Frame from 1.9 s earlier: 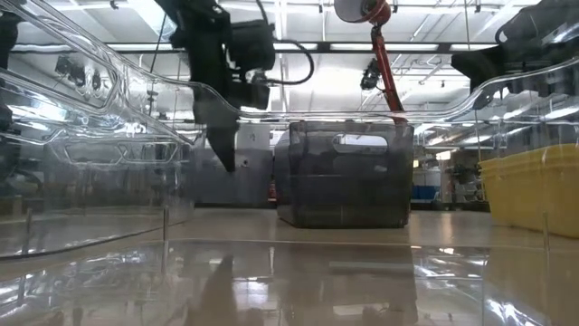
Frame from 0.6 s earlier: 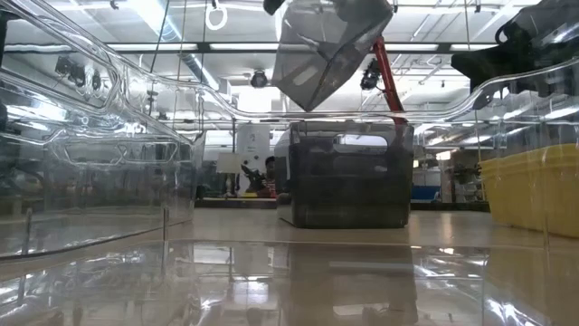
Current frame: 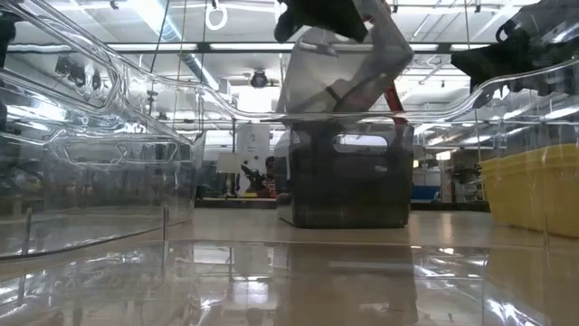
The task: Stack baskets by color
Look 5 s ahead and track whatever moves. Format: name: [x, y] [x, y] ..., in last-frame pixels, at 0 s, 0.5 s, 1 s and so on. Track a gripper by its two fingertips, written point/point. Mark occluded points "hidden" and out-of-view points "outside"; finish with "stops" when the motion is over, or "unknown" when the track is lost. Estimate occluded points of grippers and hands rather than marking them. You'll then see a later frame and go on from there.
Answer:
translucent gray basket: [344, 77] [342, 109] [338, 124] [345, 152] stops
robot's left gripper: [364, 28]/[364, 28] [361, 71]/[361, 71] [352, 83]/[355, 80] [344, 93]/[356, 80] [283, 98]/[284, 97] [235, 97]/[235, 96] [168, 84]/[167, 81] [98, 48]/[96, 40] outside outside outside

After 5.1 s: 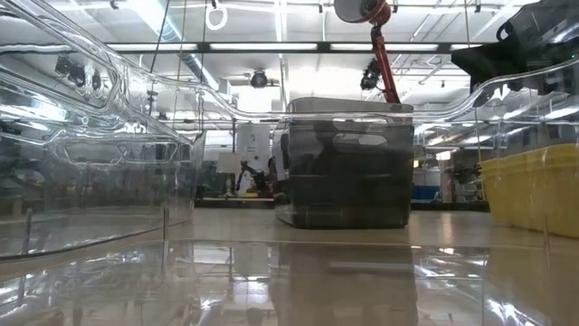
clear plastic basket: [83, 170] [83, 170] [78, 168] [67, 157] [74, 100] [80, 50] [73, 53] [101, 73] [122, 110] [115, 132] [111, 152]
robot's left gripper: outside outside outside outside outside outside [30, 18]/[29, 17] [91, 57]/[90, 57] [98, 113]/[97, 112] [99, 144]/[96, 143] [110, 128]/[101, 121]

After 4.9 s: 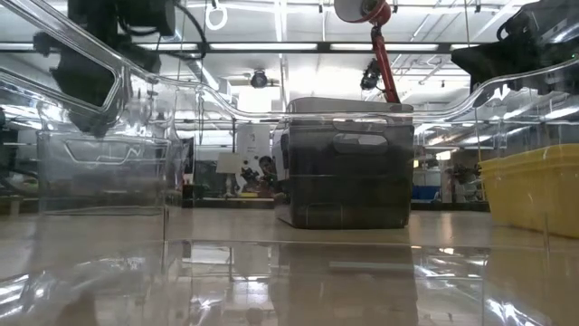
clear plastic basket: [308, 199] [308, 199] [308, 199] [308, 199] [308, 199] [308, 199] [306, 199] [304, 199] [291, 193] [301, 164] [291, 105]
robot's left gripper: [105, 139]/[95, 134] [139, 91]/[133, 81] [147, 102]/[131, 93] [166, 58]/[124, 51] [163, 53]/[112, 59] [165, 32]/[91, 56] [113, 19]/[35, 68] [84, 125]/[18, 150] [45, 185]/[31, 189] [25, 180]/[24, 180] [79, 92]/[77, 92]

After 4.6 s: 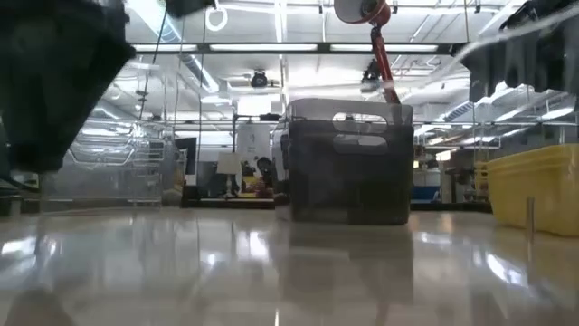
clear plastic basket: [303, 158] [288, 91] [273, 24] [250, 13] [206, 27] [159, 36] [158, 45] [149, 54] [124, 72] [118, 88] [116, 100]
robot's left gripper: [29, 165]/[28, 165] [89, 72]/[88, 73] [132, 4]/[131, 4] outside outside outside [151, 3]/[150, 2] [134, 35]/[134, 34] [103, 60]/[102, 60] [101, 84]/[101, 84] [101, 103]/[101, 103]

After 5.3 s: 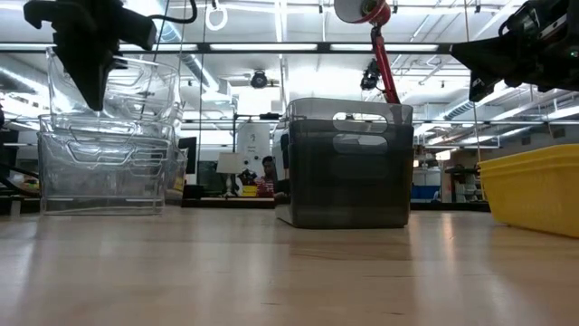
clear plastic basket: [115, 107] [116, 108] [116, 125] [113, 130] [109, 139] stops
robot's left gripper: [102, 108]/[102, 108] [100, 106]/[100, 106] [100, 127]/[100, 127] [101, 124]/[97, 122] [124, 95]/[117, 84] [130, 99]/[126, 96] [157, 99]/[157, 96] [166, 65]/[166, 64] [155, 55]/[154, 54] [147, 55]/[146, 54] [150, 60]/[149, 58]

